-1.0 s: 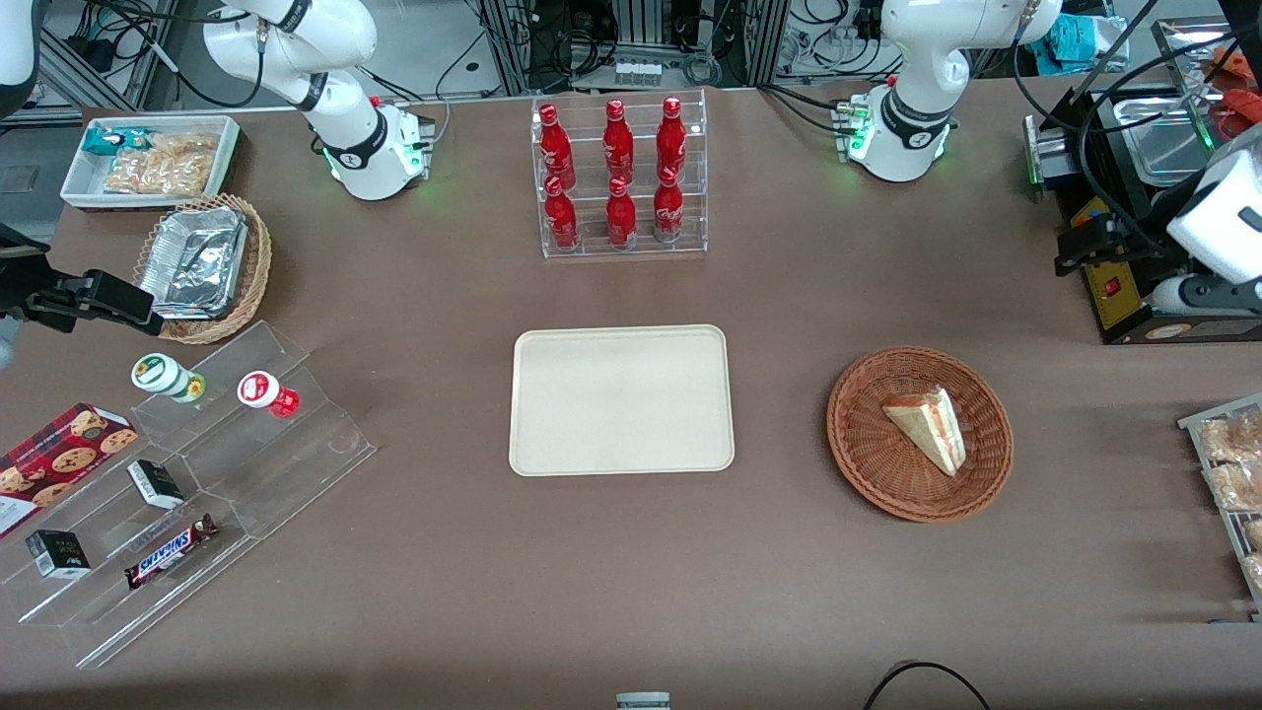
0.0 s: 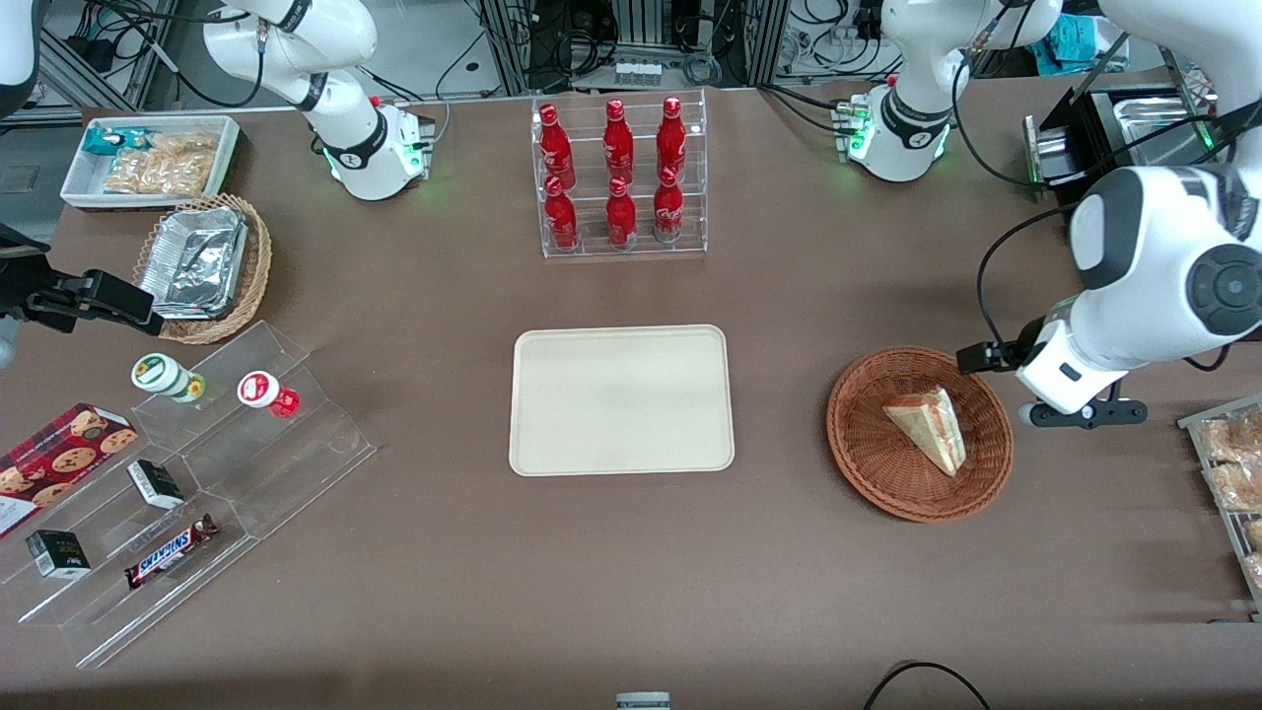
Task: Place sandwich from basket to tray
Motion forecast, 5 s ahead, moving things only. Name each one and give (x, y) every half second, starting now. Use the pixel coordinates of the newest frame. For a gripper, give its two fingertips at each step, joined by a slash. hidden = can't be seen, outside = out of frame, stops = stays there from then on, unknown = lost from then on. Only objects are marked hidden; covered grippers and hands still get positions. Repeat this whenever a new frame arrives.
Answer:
triangular sandwich: (929, 426) (929, 426) (929, 426) (929, 426) (931, 430) (878, 429) (790, 432) (661, 433) (621, 412) stops
gripper: (965, 368)/(1029, 365) (940, 397)/(993, 374) (930, 416)/(968, 381) (913, 429)/(946, 395) (920, 424)/(934, 410) (908, 399)/(915, 393) (774, 415)/(783, 412) (649, 405)/(657, 404) (618, 390)/(627, 390) (597, 398)/(641, 392) (633, 377)/(691, 362)

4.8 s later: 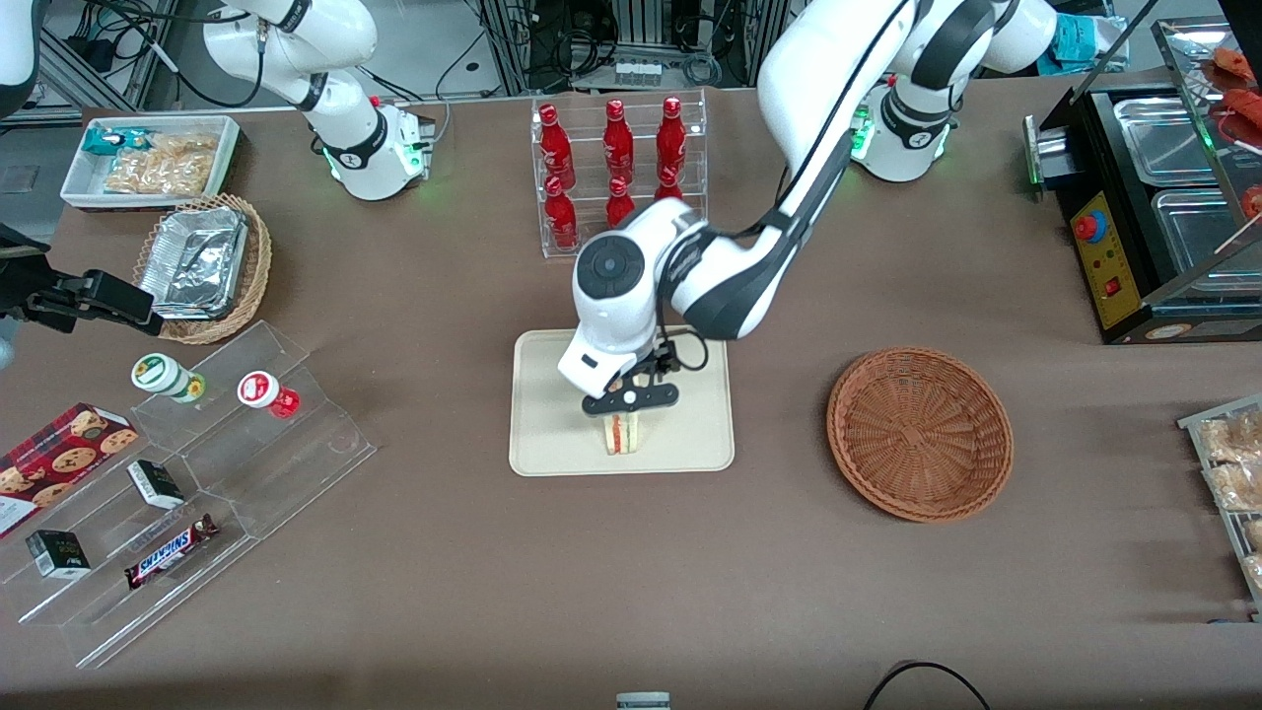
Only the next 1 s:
gripper: (602, 386)/(658, 377) (711, 387)/(770, 367) (878, 348)/(945, 333)

